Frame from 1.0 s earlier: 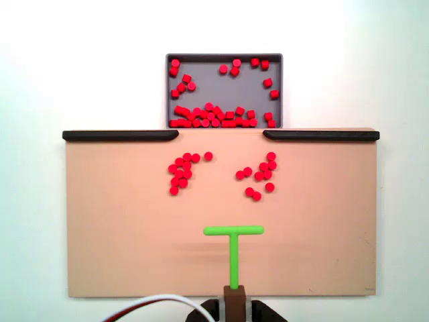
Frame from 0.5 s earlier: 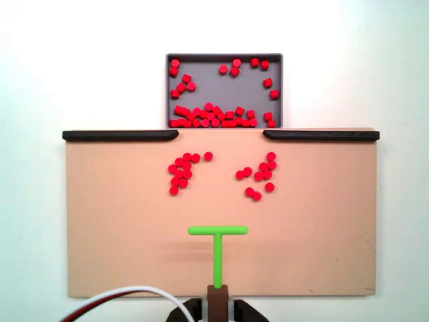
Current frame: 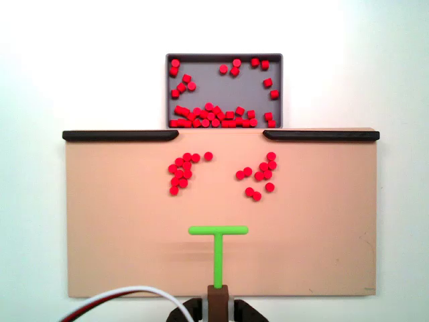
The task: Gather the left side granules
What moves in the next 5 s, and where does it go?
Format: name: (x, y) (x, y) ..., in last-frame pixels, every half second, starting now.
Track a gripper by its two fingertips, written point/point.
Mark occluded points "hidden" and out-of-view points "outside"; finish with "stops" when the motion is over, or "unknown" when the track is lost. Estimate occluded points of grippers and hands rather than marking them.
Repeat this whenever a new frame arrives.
green T-shaped pusher with brown handle: (218, 270) (218, 270) (218, 270) (216, 270) (196, 270) (157, 271) (127, 244) (113, 207) (117, 203) (130, 188) (135, 182)
black robot gripper: (202, 299)/(233, 300) (203, 299)/(234, 300) (201, 299)/(232, 300) (198, 298)/(229, 301) (172, 297)/(202, 306) (119, 292)/(140, 312) (86, 249)/(100, 275) (71, 207)/(82, 233) (78, 199)/(86, 223) (93, 181)/(99, 205) (102, 174)/(106, 197)

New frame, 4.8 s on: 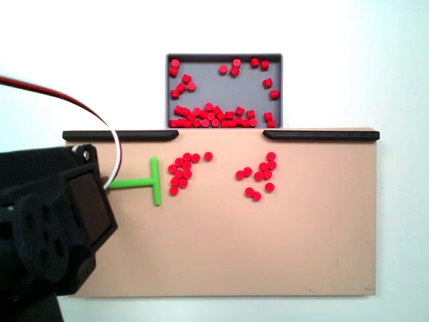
green T-shaped pusher with brown handle: (131, 183) (142, 181) (153, 179) (167, 176) (178, 174) (185, 173) (147, 196) (121, 241) (174, 274) (213, 283) (222, 286)
red cylindrical granule: (208, 156) (208, 156) (208, 156) (209, 156) (213, 154) (216, 153) stops
red cylindrical granule: (196, 158) (196, 158) (197, 157) (201, 153) (206, 150) (209, 148) stops
red cylindrical granule: (187, 157) (187, 157) (189, 154) (193, 150) (196, 147) stops
red cylindrical granule: (179, 162) (180, 161) (183, 160) (194, 159) (204, 159) (210, 158) stops
red cylindrical granule: (187, 166) (187, 166) (191, 165) (202, 163) (212, 163) (218, 162) stops
red cylindrical granule: (172, 169) (175, 168) (182, 168) (195, 168) (204, 167) (210, 167) stops
red cylindrical granule: (179, 174) (180, 174) (188, 175) (198, 175) (206, 175) (210, 175) stops
red cylindrical granule: (187, 174) (189, 175) (196, 175) (206, 175) (214, 175) (219, 175) stops
red cylindrical granule: (175, 182) (176, 182) (183, 182) (195, 183) (204, 184) (210, 184) stops
red cylindrical granule: (183, 183) (184, 183) (191, 185) (202, 187) (212, 188) (218, 188) stops
red cylindrical granule: (174, 191) (175, 191) (183, 191) (195, 192) (204, 192) (210, 193) stops
black robot gripper: (96, 176)/(101, 199) (111, 172)/(115, 195) (126, 168)/(128, 191) (144, 166)/(145, 188) (160, 163)/(160, 186) (170, 162)/(170, 184) (119, 194)/(125, 217) (85, 257)/(106, 276) (155, 309)/(187, 314) outside outside

